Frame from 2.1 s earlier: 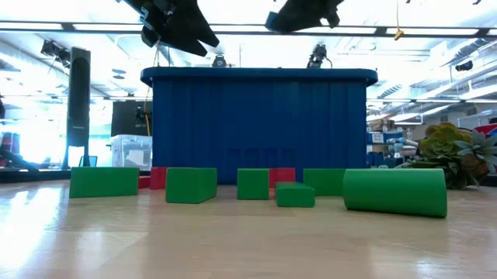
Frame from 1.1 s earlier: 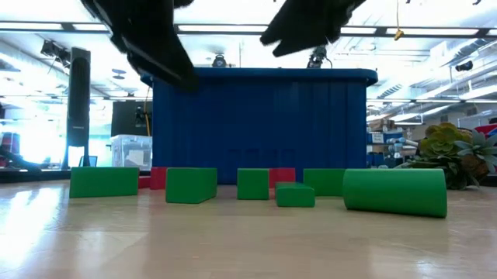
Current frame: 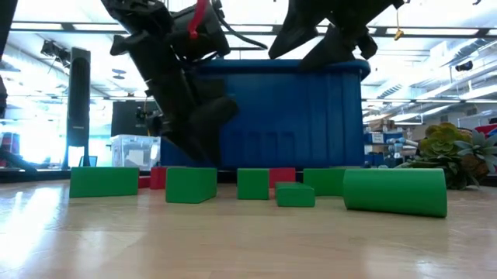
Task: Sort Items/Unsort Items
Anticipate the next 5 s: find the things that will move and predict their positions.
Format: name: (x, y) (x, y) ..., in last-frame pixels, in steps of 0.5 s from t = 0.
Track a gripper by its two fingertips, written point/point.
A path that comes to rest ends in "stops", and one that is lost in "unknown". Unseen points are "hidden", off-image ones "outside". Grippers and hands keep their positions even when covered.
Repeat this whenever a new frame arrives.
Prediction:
small blue block: hidden hidden hidden (237, 115) (286, 39) (283, 45) hidden hidden hidden hidden hidden
left gripper: (201, 162)/(220, 166) (194, 181)/(210, 181) (196, 181)/(207, 181) (231, 126)/(244, 128) (282, 44)/(291, 41) (280, 49)/(289, 47) (250, 52)/(257, 48) (215, 50)/(220, 43) (181, 78)/(187, 74) (170, 143)/(176, 140) (163, 183)/(171, 178)
right gripper: (270, 57)/(299, 68) (273, 55)/(299, 67) (275, 57)/(301, 68) (288, 61)/(313, 71) (296, 66)/(321, 73) (297, 66)/(324, 72) (299, 68)/(316, 76) (302, 71)/(306, 82) (296, 82)/(295, 91) (279, 89)/(285, 95) (279, 88)/(290, 95)

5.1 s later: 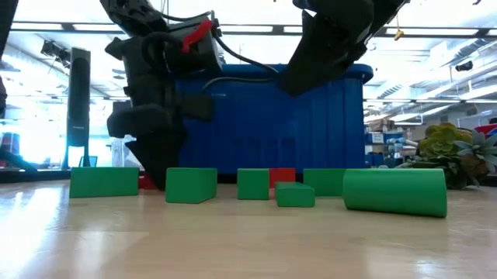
red block: (156, 178) (186, 101) (215, 23) (221, 26) (221, 49) hidden hidden hidden hidden hidden hidden
left gripper: (162, 190)/(170, 184) (188, 109)/(198, 104) (214, 28)/(225, 24) (219, 30)/(229, 25) (220, 53)/(227, 48) (215, 67)/(223, 62) (211, 77)/(220, 73) (217, 78)/(226, 75) (213, 83)/(226, 80) (203, 81)/(219, 78) (198, 47)/(208, 43)
right gripper: (280, 88)/(292, 95) (279, 79)/(291, 90) (278, 70)/(290, 85) (273, 70)/(287, 86) (267, 72)/(284, 88) (264, 78)/(281, 90) (262, 76)/(277, 84) (259, 55)/(269, 61) (258, 89)/(263, 95) (258, 86)/(264, 91) (260, 64)/(273, 72)

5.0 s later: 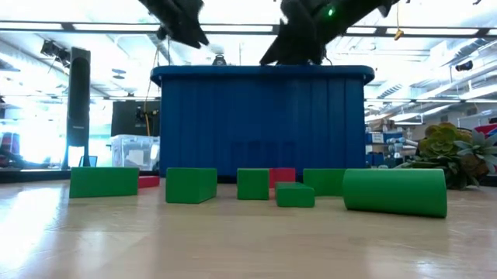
red rectangular block: hidden hidden hidden hidden hidden (92, 148) (130, 58) (187, 7) (210, 20) hidden hidden
left gripper: (198, 47)/(208, 43) (170, 88)/(181, 86) (141, 129)/(154, 128) (113, 170)/(127, 170) (107, 186)/(116, 183) (103, 161)/(107, 154) (146, 70)/(147, 59) (189, 9)/(202, 9) (208, 30)/(222, 25) (209, 72)/(220, 69) (203, 78)/(216, 75)
right gripper: (260, 64)/(273, 72) (250, 71)/(265, 80) (239, 79)/(256, 88) (229, 86)/(248, 96) (229, 87)/(248, 98) (229, 88)/(248, 98) (231, 88)/(250, 96) (224, 77)/(243, 92) (218, 70)/(238, 87) stops

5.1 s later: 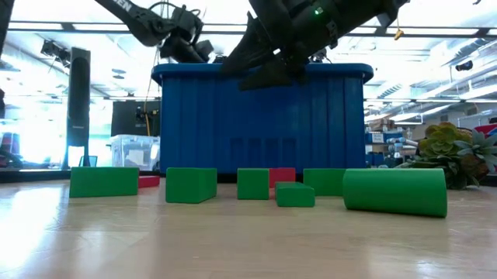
red cube: (285, 177) (285, 177) (285, 177) (285, 177) (285, 177) (287, 177) (296, 169) (305, 156) hidden hidden hidden
left gripper: (202, 79)/(215, 76) (185, 80)/(197, 72) (169, 80)/(179, 68) (162, 83)/(171, 69) (170, 91)/(177, 76) (181, 97)/(187, 83) (185, 94)/(192, 78) (178, 105)/(189, 90) (159, 135)/(176, 122) (140, 165)/(164, 155) (131, 184)/(155, 177)
right gripper: (221, 73)/(239, 88) (237, 82)/(252, 93) (253, 91)/(265, 97) (267, 112)/(279, 117) (279, 151)/(295, 161) (280, 169)/(289, 178) (284, 165)/(292, 170) (284, 143)/(293, 146) (281, 128)/(290, 133) (279, 112)/(286, 121) (279, 105)/(285, 115)

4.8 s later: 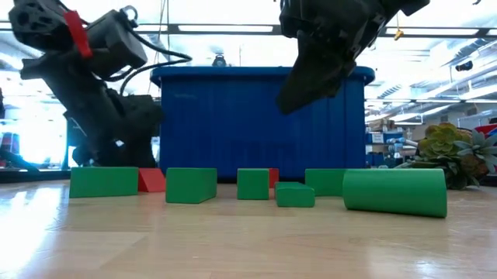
flat red block: hidden hidden (104, 169) (171, 40) hidden hidden hidden hidden hidden hidden hidden
left gripper: (129, 183)/(157, 174) (135, 184)/(153, 180) (117, 176)/(128, 169) (176, 47)/(188, 40) (195, 36)/(207, 31) (204, 56)/(215, 52) (210, 72)/(222, 69) (203, 78)/(219, 75) (206, 64)/(221, 61) (216, 37)/(227, 34) (208, 29)/(216, 25)
right gripper: (277, 103)/(284, 113) (281, 107)/(286, 117) (286, 106)/(291, 115) (288, 106)/(293, 115) (280, 97)/(288, 107) (270, 86)/(280, 98) (262, 77)/(274, 91) stops

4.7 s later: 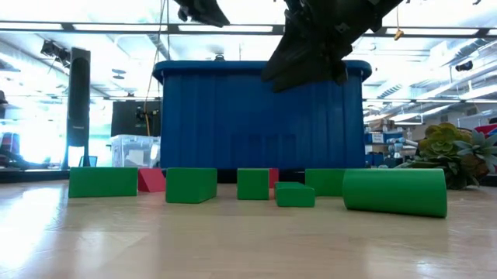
red triangular block: (150, 181) (150, 181) (150, 181) (150, 181) (150, 181) (150, 181) (150, 181) (154, 181) (160, 181) stops
red block: hidden hidden hidden hidden hidden hidden hidden hidden (138, 180) (149, 124) (161, 69)
left gripper: (221, 26)/(229, 23) (200, 31)/(207, 27) (179, 35)/(185, 30) (163, 45)/(170, 41) (155, 63)/(165, 62) (146, 81)/(160, 83) (130, 119)/(145, 123) (120, 167)/(136, 165) (123, 186)/(140, 181) (139, 132)/(155, 126) (155, 76)/(169, 67)

